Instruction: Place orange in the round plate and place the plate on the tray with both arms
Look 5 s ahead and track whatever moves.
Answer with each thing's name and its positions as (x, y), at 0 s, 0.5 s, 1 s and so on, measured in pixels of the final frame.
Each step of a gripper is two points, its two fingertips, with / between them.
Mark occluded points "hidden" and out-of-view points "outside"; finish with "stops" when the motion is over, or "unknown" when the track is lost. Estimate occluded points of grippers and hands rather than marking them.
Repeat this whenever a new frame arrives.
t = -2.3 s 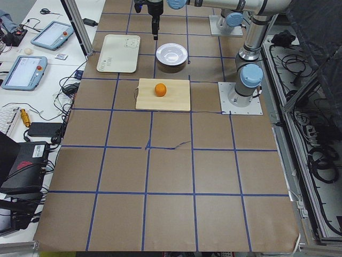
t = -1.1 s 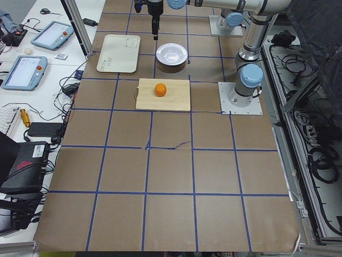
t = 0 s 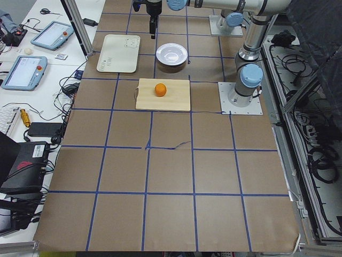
orange: (160, 90) (160, 90) (160, 90) (160, 90) (160, 90) (161, 90) (161, 90) (160, 79) (158, 64) (166, 59) (174, 54)
robot's left gripper: (154, 39)/(156, 29) (154, 40)/(156, 30) (154, 51)/(155, 41) (154, 78)/(155, 68) (157, 90)/(158, 80) (158, 94)/(160, 84) (160, 96)/(162, 87) (156, 90)/(157, 81) (158, 69)/(158, 61) (171, 54)/(170, 47) (177, 56)/(176, 49)

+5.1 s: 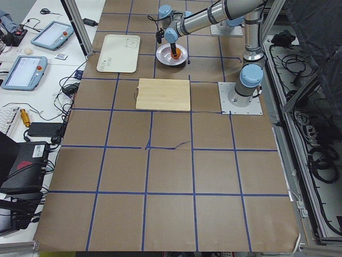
robot's left gripper: (176, 56)/(175, 49) (167, 51)/(166, 42) (160, 42)/(159, 31) (157, 40)/(156, 30) (151, 40)/(151, 29) (151, 39)/(151, 28) (153, 40)/(153, 28) stops
robot's right gripper: outside outside outside (159, 18)/(162, 15) (158, 32)/(160, 31) (161, 40)/(161, 39) (166, 45)/(165, 44) (167, 47)/(167, 46) (168, 49)/(168, 48) stops

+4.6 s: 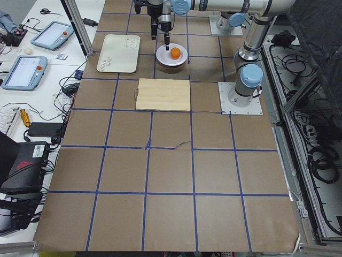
orange: (175, 53) (172, 52) (169, 50) (166, 47) (156, 42) (136, 41) (127, 42) (123, 45) (121, 47) stops
white round plate: (172, 55) (170, 54) (166, 51) (162, 48) (152, 43) (133, 42) (123, 43) (120, 46) (118, 48) stops
robot's right gripper: (168, 50)/(168, 50) (168, 50)/(168, 50) (165, 48)/(165, 48) (162, 46)/(162, 46) (153, 41)/(153, 41) (134, 39)/(134, 39) (122, 41)/(123, 41) (121, 44)/(121, 44) (121, 44)/(121, 44) (119, 38)/(122, 38) (125, 26)/(128, 23)

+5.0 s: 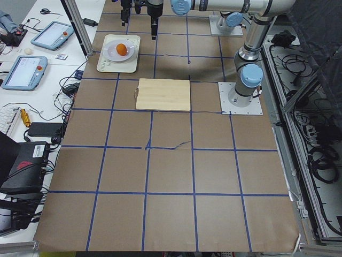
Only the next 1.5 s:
robot's right gripper: (125, 26)/(128, 23) (143, 7)/(146, 2) (160, 0)/outside outside

